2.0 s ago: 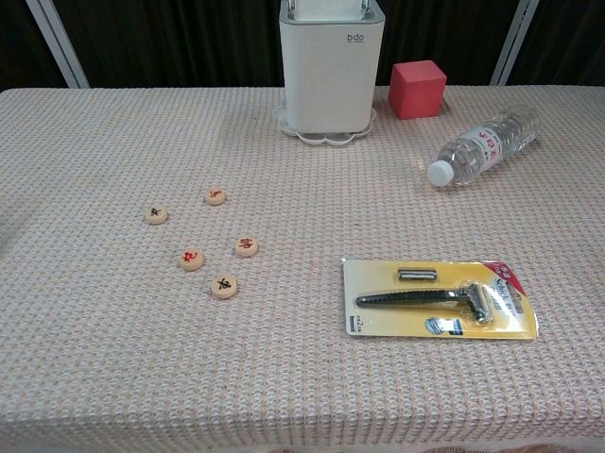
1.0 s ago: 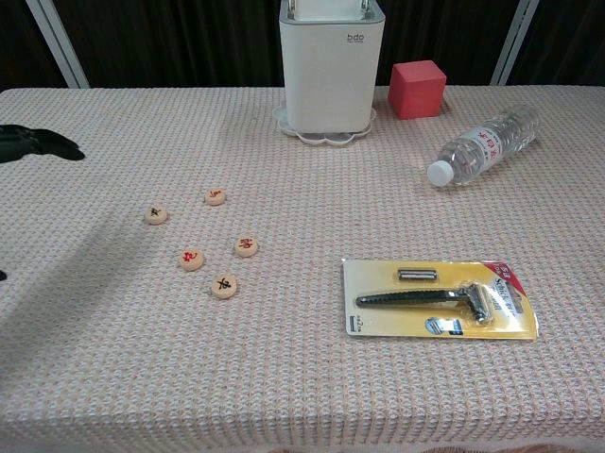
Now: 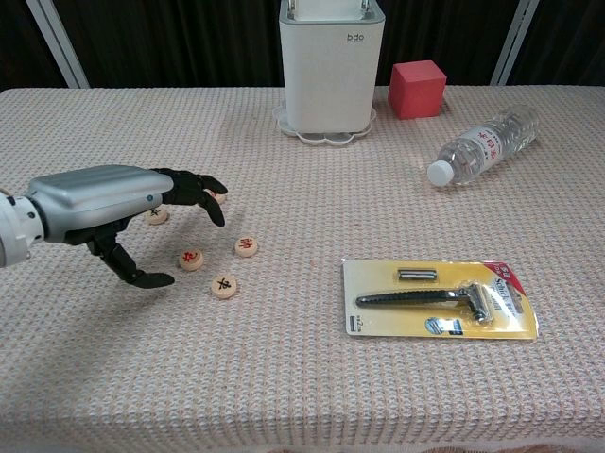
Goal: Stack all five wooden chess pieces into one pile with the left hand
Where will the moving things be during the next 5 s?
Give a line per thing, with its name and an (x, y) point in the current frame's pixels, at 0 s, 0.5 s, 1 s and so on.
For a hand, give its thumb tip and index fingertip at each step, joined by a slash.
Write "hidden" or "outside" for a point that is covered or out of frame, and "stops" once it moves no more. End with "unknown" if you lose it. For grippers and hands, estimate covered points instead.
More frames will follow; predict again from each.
wooden chess piece with red character: (191, 260) (191, 260) (187, 264) (185, 248) (155, 210) (149, 206) (151, 208) stops
left robot hand: (173, 280)/(222, 225) (182, 281)/(209, 250) (184, 277)/(198, 257) (182, 260)/(196, 239) (153, 221)/(164, 201) (147, 218)/(157, 198) (150, 220)/(159, 200) (151, 221)/(164, 199) (162, 215)/(185, 185) (202, 206)/(224, 177) (206, 209)/(223, 184)

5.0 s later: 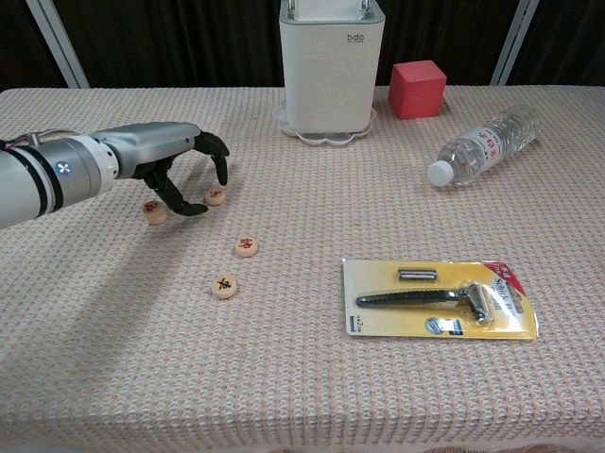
wooden chess piece with red character: (216, 196) (214, 198) (212, 201) (211, 183) (178, 183) (151, 196) (152, 202) stops
left robot hand: (206, 209)/(223, 184) (206, 211)/(217, 190) (208, 210)/(216, 193) (208, 193)/(216, 174) (174, 193)/(182, 173) (146, 205)/(155, 186) (148, 213)/(156, 194) (148, 216)/(156, 196) (147, 211)/(164, 189) (147, 220)/(169, 195) (145, 223)/(165, 200)

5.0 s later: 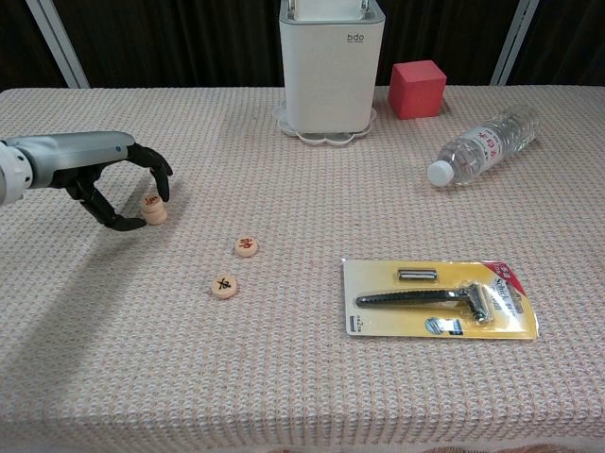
wooden chess piece with red character: (246, 246) (246, 246) (246, 246) (246, 246) (246, 246) (246, 246) (246, 247) (239, 240) (221, 219) (172, 189) (158, 194)
left robot hand: (145, 223)/(165, 200) (144, 221)/(164, 199) (160, 220)/(180, 196) (205, 237)/(226, 209) (226, 260)/(248, 230) (241, 265)/(257, 237) (243, 260)/(254, 237) (235, 251)/(244, 231) (216, 229)/(226, 208) (167, 200)/(176, 179) (154, 205)/(162, 185)

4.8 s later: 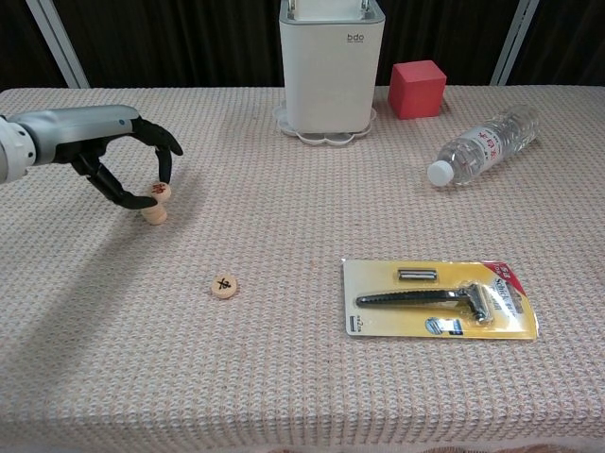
wooden chess piece with red character: (160, 192) (154, 198) (150, 198) (151, 196) (152, 194) (151, 195) stops
left robot hand: (156, 202)/(164, 182) (150, 209)/(159, 190) (146, 209)/(154, 189) (144, 206)/(157, 186) (149, 206)/(170, 181) (150, 211)/(172, 185) (146, 216)/(163, 195) (161, 213)/(180, 191) (202, 256)/(231, 222) (210, 303)/(242, 264) (210, 309)/(235, 274)

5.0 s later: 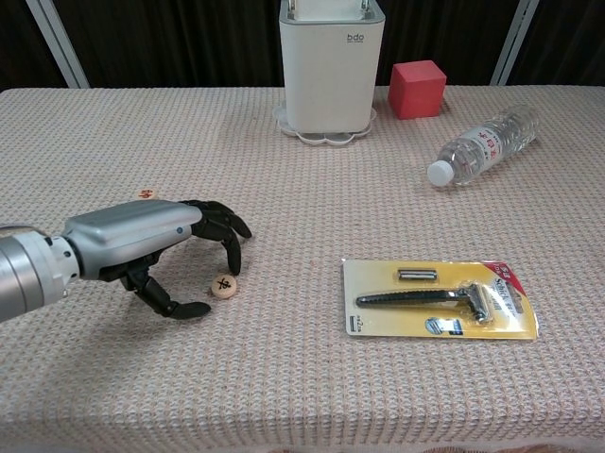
wooden chess piece with black character: (224, 286) (224, 286) (219, 290) (214, 292) (209, 259) (185, 200) (161, 184) (149, 188) (146, 191) stops
left robot hand: (210, 309)/(235, 274) (210, 306)/(233, 275) (211, 307)/(229, 279) (211, 307)/(225, 283) (206, 275)/(220, 250) (183, 215)/(194, 192) (161, 196)/(170, 176) (150, 199)/(157, 179) (146, 201)/(153, 182) stops

